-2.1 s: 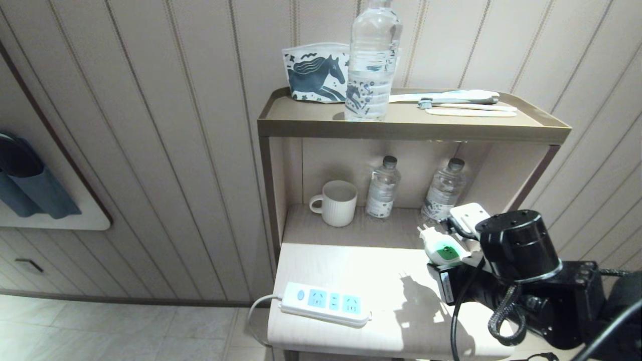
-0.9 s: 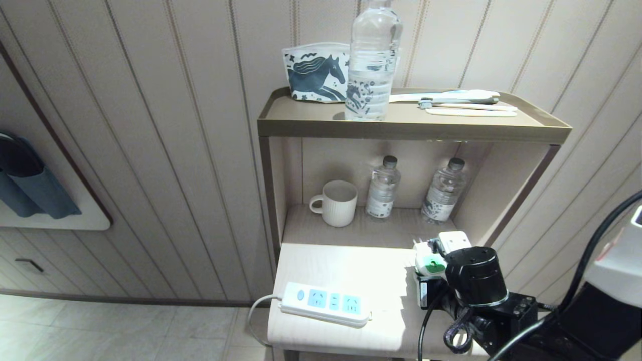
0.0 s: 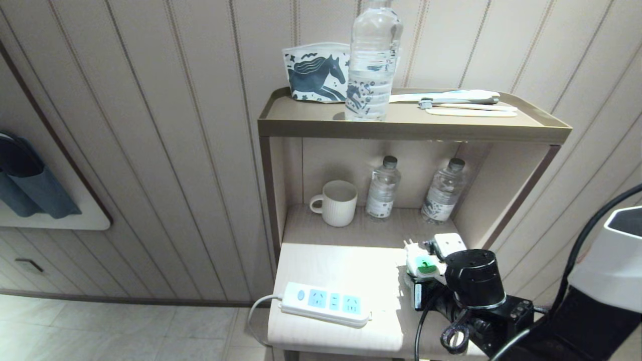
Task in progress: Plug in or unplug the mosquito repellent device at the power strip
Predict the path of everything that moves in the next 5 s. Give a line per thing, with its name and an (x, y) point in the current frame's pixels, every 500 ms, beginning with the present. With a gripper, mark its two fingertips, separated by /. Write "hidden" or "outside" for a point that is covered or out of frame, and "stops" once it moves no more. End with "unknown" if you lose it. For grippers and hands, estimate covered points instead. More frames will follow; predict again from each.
robot's right gripper: (403, 277)/(426, 275) (402, 280)/(425, 279) (403, 279)/(426, 279) (401, 279)/(423, 279) (405, 277)/(428, 277) (406, 273)/(429, 274) (406, 274)/(429, 275) (400, 274)/(437, 275) (409, 273)/(454, 274) (403, 264)/(453, 266) (405, 266)/(457, 272)

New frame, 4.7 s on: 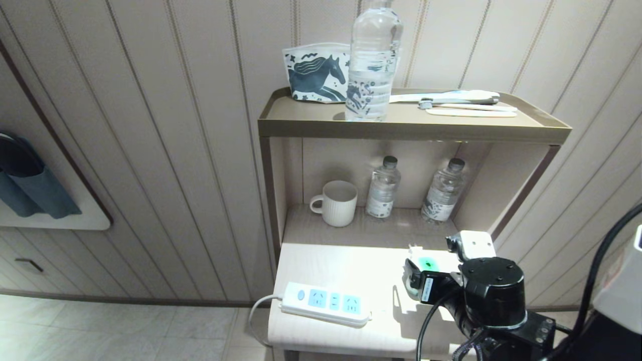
robot's right gripper: (402, 263)/(454, 266) (405, 273)/(457, 278) (394, 275)/(445, 279) (392, 271)/(443, 273) (394, 270)/(445, 273) (395, 271)/(446, 275) (398, 270)/(449, 277) (396, 271)/(447, 277) (395, 270)/(447, 277) (398, 268)/(443, 275) (407, 271)/(432, 274)

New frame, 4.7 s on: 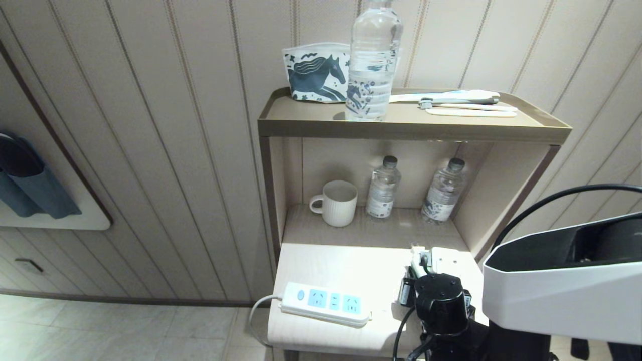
green and white mosquito repellent device: (425, 271) (430, 264) (434, 257) (431, 252) (420, 271) (419, 289) (390, 286) (371, 299) (361, 300) (337, 301) (324, 309)
robot's right gripper: (405, 270)/(435, 274) (406, 271)/(432, 274) (415, 257)/(442, 259) (413, 251)/(442, 249) (405, 279)/(435, 279) (403, 291)/(436, 290) (372, 296)/(403, 287) (358, 306)/(386, 293) (352, 309)/(377, 294) (321, 312)/(344, 297) (312, 321)/(335, 305)

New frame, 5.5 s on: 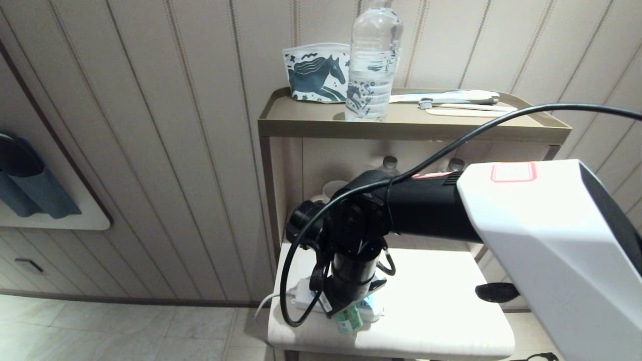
green and white mosquito repellent device: (338, 306) (360, 302) (371, 290) (395, 294) (422, 309) (430, 314) (424, 319) (413, 321) (401, 310) (406, 307) (412, 305)
white power strip with blue sockets: (338, 301) (358, 300) (365, 303) (366, 303) (366, 303) (366, 304) (365, 307) (363, 314) stops
robot's right gripper: (333, 318)/(357, 304) (360, 316)/(383, 303) (363, 299)/(388, 287) (385, 310)/(412, 296) (424, 327)/(448, 307) (424, 326)/(446, 306) (417, 334)/(439, 313) (405, 336)/(425, 316) (398, 323)/(414, 302) (409, 315)/(416, 289) (414, 317)/(413, 289)

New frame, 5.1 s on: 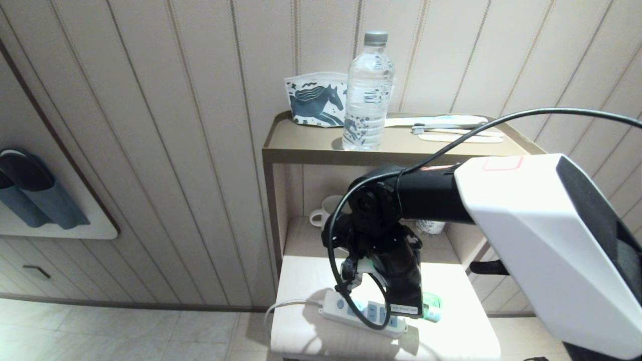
green and white mosquito repellent device: (412, 305) (404, 307) (395, 309) stops
robot's right gripper: (412, 319)/(411, 290) (399, 325)/(397, 296) (396, 324)/(394, 295) (400, 318)/(397, 289) (395, 320)/(392, 292) (390, 320)/(388, 292) (389, 321)/(387, 293) (390, 322)/(387, 294) (391, 318)/(388, 289) (392, 320)/(388, 291) (393, 323)/(389, 294)

